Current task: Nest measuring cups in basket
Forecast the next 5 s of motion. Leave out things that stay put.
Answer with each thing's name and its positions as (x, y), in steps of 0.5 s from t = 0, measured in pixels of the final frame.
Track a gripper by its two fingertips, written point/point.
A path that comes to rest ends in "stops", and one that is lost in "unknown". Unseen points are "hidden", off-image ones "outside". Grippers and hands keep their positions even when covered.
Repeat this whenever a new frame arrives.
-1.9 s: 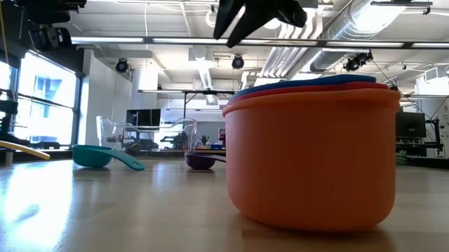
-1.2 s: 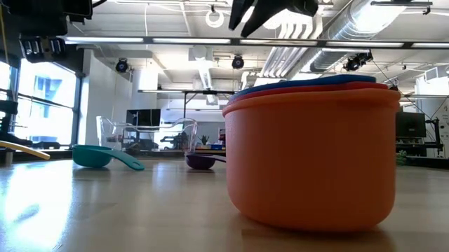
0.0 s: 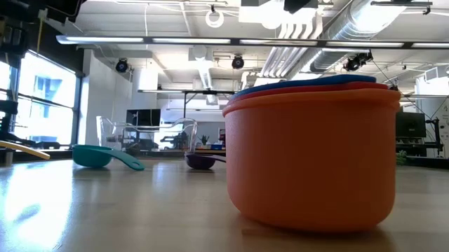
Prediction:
robot's left gripper: outside outside (1, 92)/outside (23, 97)/(22, 92) (37, 101)/(37, 96) (34, 105)/(39, 94) (7, 73)/(8, 53) outside outside outside outside
robot's right gripper: (285, 12)/(289, 15) (275, 26)/(281, 27) (279, 38)/(285, 38) (280, 40)/(286, 40) (280, 40)/(286, 40) (279, 40)/(285, 41) stops

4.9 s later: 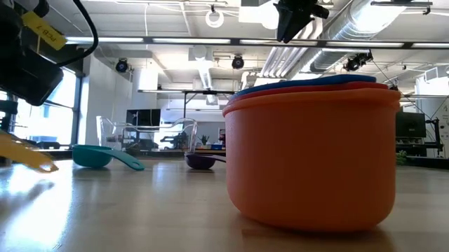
orange measuring cup: (311, 160) (311, 160) (311, 160) (311, 160) (311, 160) (311, 160) (289, 159) (236, 154) (185, 152) (140, 153) (140, 153)
red measuring cup: (309, 143) (309, 143) (309, 143) (309, 143) (309, 143) (309, 143) (288, 143) (235, 141) (186, 141) (141, 143) (141, 143)
blue measuring cup: (305, 131) (305, 131) (305, 131) (305, 131) (305, 131) (305, 131) (285, 131) (234, 130) (186, 132) (142, 137) (142, 137)
yellow measuring cup: (17, 150) (25, 112) (34, 74) (46, 41) (57, 25) (55, 23) (53, 22) (53, 22) (57, 25) (66, 31) (80, 33)
robot's left gripper: outside outside (6, 94)/(6, 94) (37, 61)/(37, 60) (68, 52)/(68, 51) (59, 49)/(59, 49) (59, 49)/(59, 48) (59, 49)/(59, 48) (57, 51)/(57, 51) (73, 58)/(73, 57) (80, 59)/(80, 58)
robot's right gripper: (278, 42)/(284, 43) (281, 39)/(286, 43) (304, 21)/(309, 27) outside/(334, 4) (343, 20)/(358, 27) (389, 58)/(416, 66) (435, 143)/outside (368, 153)/(404, 162) (229, 136)/(256, 146) (188, 127)/(211, 138) (235, 110)/(254, 116)

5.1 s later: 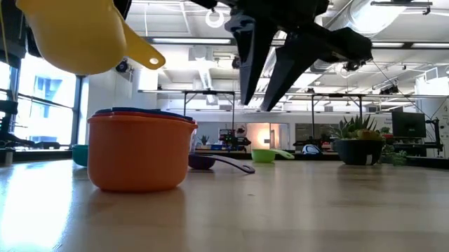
yellow measuring cup: (83, 34) (128, 32) (144, 60) (146, 77) (140, 83) (137, 85) (139, 111) (142, 128) stops
robot's left gripper: (81, 59)/(81, 58) (113, 54)/(113, 53) (118, 81)/(118, 80) (127, 94)/(128, 94) (115, 103)/(115, 103) (113, 103)/(113, 103) (111, 105)/(115, 102) (112, 106)/(118, 102) (125, 66)/(128, 62) (127, 43)/(128, 40) (134, 42)/(135, 39)
robot's right gripper: (245, 103)/(262, 109) (249, 73)/(258, 77) (245, 75)/(251, 77) (244, 75)/(249, 76) (243, 75)/(248, 76) (239, 73)/(244, 75) (236, 72)/(242, 74) (236, 72)/(242, 74) (234, 74)/(240, 76) (232, 79)/(240, 81) (233, 90)/(241, 91)

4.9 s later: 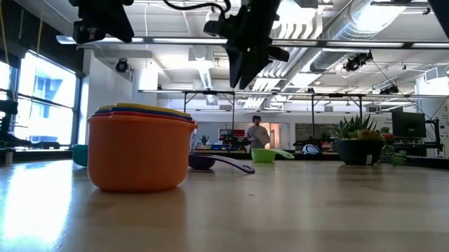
lime green measuring cup: (267, 155) (267, 155) (267, 155) (267, 155) (267, 156) (269, 156) (275, 153) (261, 106) (250, 64) (253, 55) (257, 55)
robot's left gripper: (132, 42)/(133, 39) (138, 49)/(139, 47) (143, 61)/(144, 60) (141, 68)/(143, 67) (141, 68)/(142, 67) (141, 68)/(142, 67) (142, 67)/(143, 66) (140, 63)/(142, 61) (130, 67)/(131, 65) (122, 95)/(123, 94) (127, 110)/(128, 108)
robot's right gripper: (233, 87)/(240, 89) (237, 97)/(244, 99) (242, 104)/(252, 106) (244, 129)/(253, 130) (249, 150)/(257, 149) (254, 156)/(258, 155) (264, 152)/(264, 152) (247, 111)/(247, 111) (238, 60)/(238, 60) (240, 50)/(240, 50) (245, 49)/(245, 49)

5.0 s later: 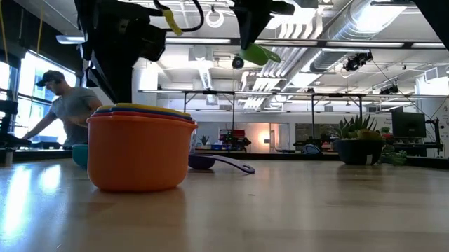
lime green measuring cup: (257, 55) (257, 55) (257, 55) (257, 55) (257, 55) (257, 55) (251, 50) (216, 23) (191, 3) (171, 14) (150, 51)
robot's left gripper: (127, 110)/(128, 108) (128, 130)/(129, 129) (137, 146)/(138, 145) (159, 157)/(161, 156) (186, 138)/(187, 136) (182, 131)/(183, 128) (149, 95)/(149, 92) (95, 71)/(97, 69) (84, 64)/(86, 62) (81, 63)/(84, 60) (75, 60)/(77, 58)
robot's right gripper: (245, 49)/(245, 49) (245, 50)/(245, 50) (245, 50)/(245, 50) (245, 50)/(245, 50) (245, 50)/(245, 50) (245, 50)/(245, 50) (238, 45)/(238, 45) (206, 20)/(206, 20) outside outside (171, 53)/(170, 53)

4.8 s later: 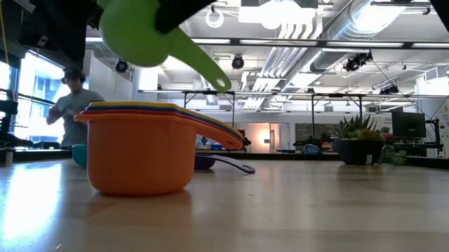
lime green measuring cup: (151, 35) (150, 74) (148, 113) (148, 120) stops
robot's left gripper: (78, 62)/(80, 59) (73, 60)/(76, 57) (73, 59)/(75, 57) (72, 59)/(75, 57) (83, 63)/(85, 60) (77, 83)/(78, 82) (83, 92)/(84, 92) (72, 116)/(72, 115) (102, 113)/(101, 112) (104, 125)/(103, 124) (99, 141)/(97, 140)
robot's right gripper: (161, 25)/(161, 25) (177, 60)/(175, 60) (180, 68)/(169, 67) (187, 75)/(175, 74) (200, 97)/(195, 96) (201, 107)/(200, 107) (177, 106)/(180, 107) (169, 104)/(174, 106) (179, 108)/(184, 109) (200, 109)/(204, 110) (205, 106)/(209, 106)

